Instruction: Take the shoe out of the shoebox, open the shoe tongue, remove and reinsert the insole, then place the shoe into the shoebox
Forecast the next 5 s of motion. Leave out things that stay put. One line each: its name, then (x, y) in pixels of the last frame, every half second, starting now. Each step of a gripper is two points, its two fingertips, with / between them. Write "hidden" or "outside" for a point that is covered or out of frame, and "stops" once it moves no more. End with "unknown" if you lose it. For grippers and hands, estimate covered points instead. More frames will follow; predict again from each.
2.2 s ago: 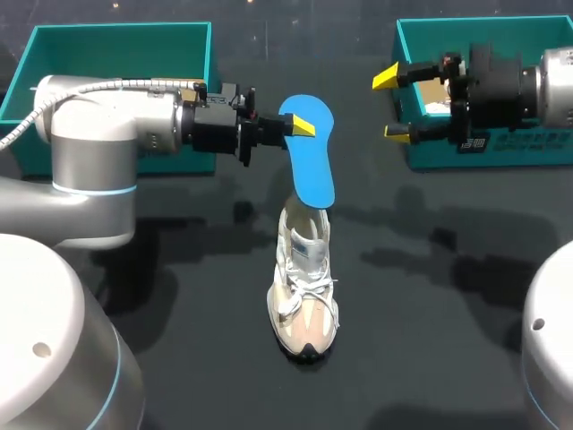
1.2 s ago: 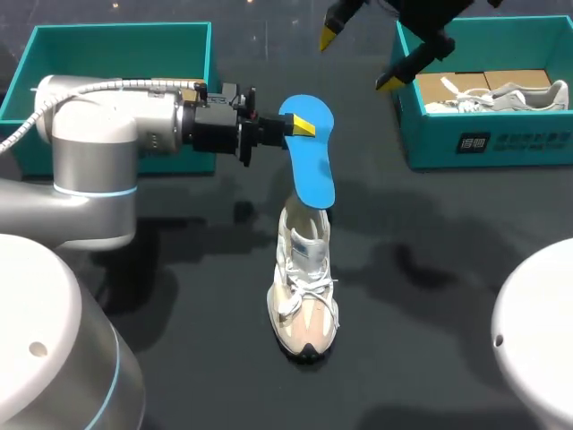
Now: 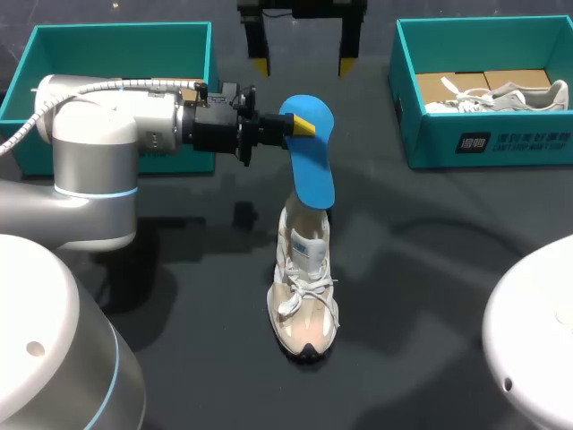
black and blue insole: (310, 150) (310, 150) (310, 150) (310, 150) (310, 150) (310, 150) (308, 145) (298, 125) (288, 104) (280, 89) (274, 79)
robot's left gripper: (314, 134)/(314, 132) (314, 134)/(314, 132) (314, 134)/(314, 132) (314, 134)/(314, 132) (314, 134)/(314, 132) (314, 134)/(314, 132) (314, 134)/(314, 132) (314, 133)/(314, 131) (298, 107)/(299, 106) (289, 96)/(290, 95) (279, 90)/(280, 91)
robot's right gripper: (268, 76)/(333, 75) (250, 69)/(314, 73) (292, 44)/(353, 64) (326, 47)/(378, 79) (339, 56)/(379, 99) (349, 66)/(371, 114) (358, 77)/(367, 126) (362, 88)/(364, 136) (364, 95)/(363, 142) stops

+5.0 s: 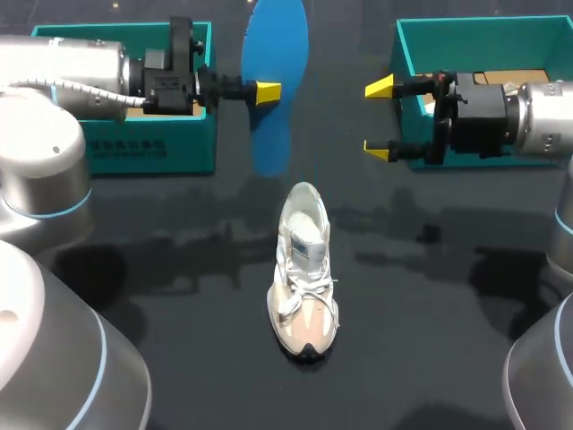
black and blue insole: (274, 79) (272, 78) (273, 90) (273, 107) (273, 111) (283, 113) (289, 115) (295, 116) (301, 114) stops
robot's left gripper: (279, 90)/(280, 91) (277, 85)/(277, 88) (274, 103)/(274, 106) (275, 113)/(275, 116) (275, 110)/(275, 113) (285, 111)/(285, 114) (292, 113)/(292, 116) (298, 114)/(298, 117) (303, 112)/(303, 114) (308, 111)/(308, 114) (308, 111)/(308, 113)
robot's right gripper: (364, 95)/(363, 143) (365, 95)/(364, 142) (364, 95)/(363, 142) (364, 95)/(364, 142) (364, 95)/(363, 142) (355, 102)/(356, 147) (334, 106)/(337, 143) (316, 115)/(319, 144) (303, 118)/(306, 144) (295, 118)/(298, 138) (297, 120)/(299, 137)

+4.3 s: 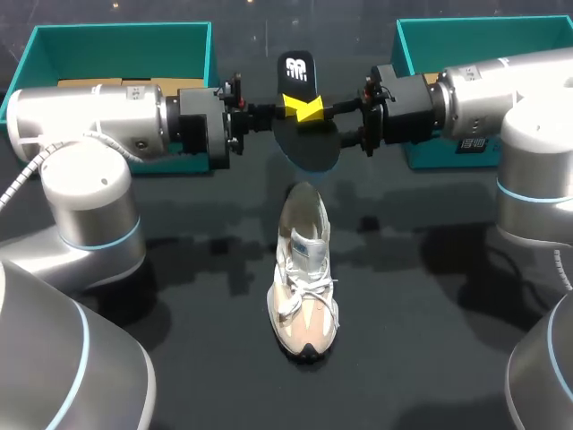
black and blue insole: (304, 114) (304, 114) (304, 115) (307, 116) (317, 117) (320, 115) (321, 109) (324, 105) (328, 108) (331, 115) (335, 122)
robot's left gripper: (307, 112)/(307, 115) (308, 111)/(308, 113) (308, 111)/(308, 113) (308, 111)/(307, 116) (276, 105)/(265, 144) (264, 98)/(246, 146) (234, 101)/(214, 153) (239, 101)/(214, 150) (242, 129)/(222, 178) (244, 138)/(223, 185) (242, 170)/(229, 208)
robot's right gripper: (296, 119)/(299, 140) (295, 121)/(298, 138) (298, 122)/(300, 136) (300, 128)/(300, 130) (313, 130)/(313, 132) (315, 128)/(315, 130) (317, 121)/(317, 123) (316, 121)/(316, 123) (326, 125)/(326, 126) (333, 134)/(333, 135) (327, 146)/(327, 146)

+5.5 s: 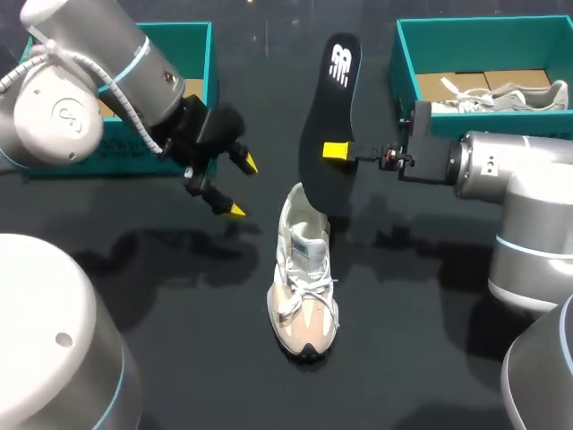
black and blue insole: (329, 125) (321, 131) (315, 133) (314, 135) (312, 136) (313, 137) (316, 137) (313, 140) (309, 140) (307, 141) (303, 146)
robot's left gripper: (251, 176)/(241, 215) (259, 185)/(251, 223) (270, 194)/(261, 232) (273, 198)/(265, 236) stops
robot's right gripper: (323, 151)/(323, 151) (314, 153)/(314, 153) (307, 156)/(307, 156) (305, 156)/(305, 157) (304, 158)/(304, 158) (303, 159)/(303, 159) (304, 161)/(304, 161) (306, 161)/(306, 161) (297, 168)/(297, 167) (303, 167)/(303, 166) (297, 173)/(297, 171)

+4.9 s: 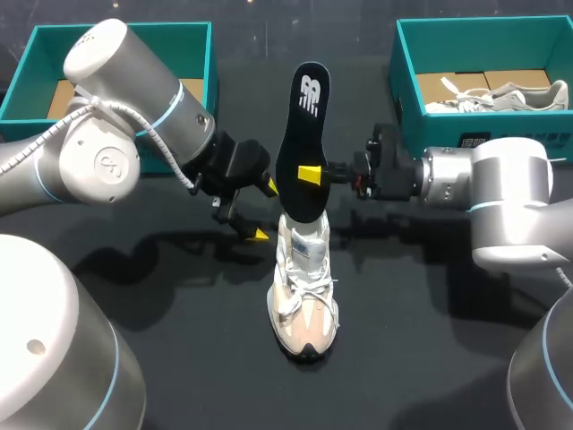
black and blue insole: (304, 145) (301, 149) (300, 155) (300, 161) (300, 167) (301, 178) (303, 185) (305, 192) stops
robot's right gripper: (297, 173)/(297, 171) (296, 177)/(297, 175) (296, 181)/(297, 180) (294, 188)/(294, 186) (294, 193)/(294, 192) (295, 203)/(295, 202) (298, 214)/(298, 213) (299, 220)/(299, 219) (300, 226)/(300, 226) (296, 221)/(296, 218) (294, 219)/(295, 215)

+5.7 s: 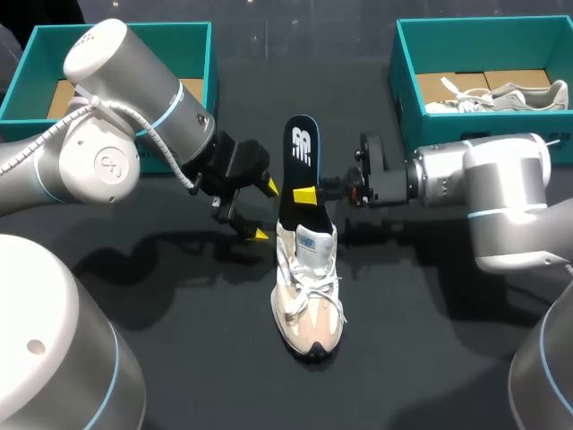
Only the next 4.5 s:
black and blue insole: (304, 196) (305, 210) (306, 219) (306, 221) (307, 224) (307, 242) (307, 242) (308, 254) (308, 262) (308, 261)
robot's right gripper: (293, 197)/(292, 193) (295, 200)/(294, 199) (294, 223)/(294, 222) (292, 215)/(292, 211) (295, 200)/(295, 199) (293, 224)/(293, 224) (293, 210)/(292, 207) (295, 209)/(294, 208) (291, 221)/(291, 219) (296, 200)/(296, 200)

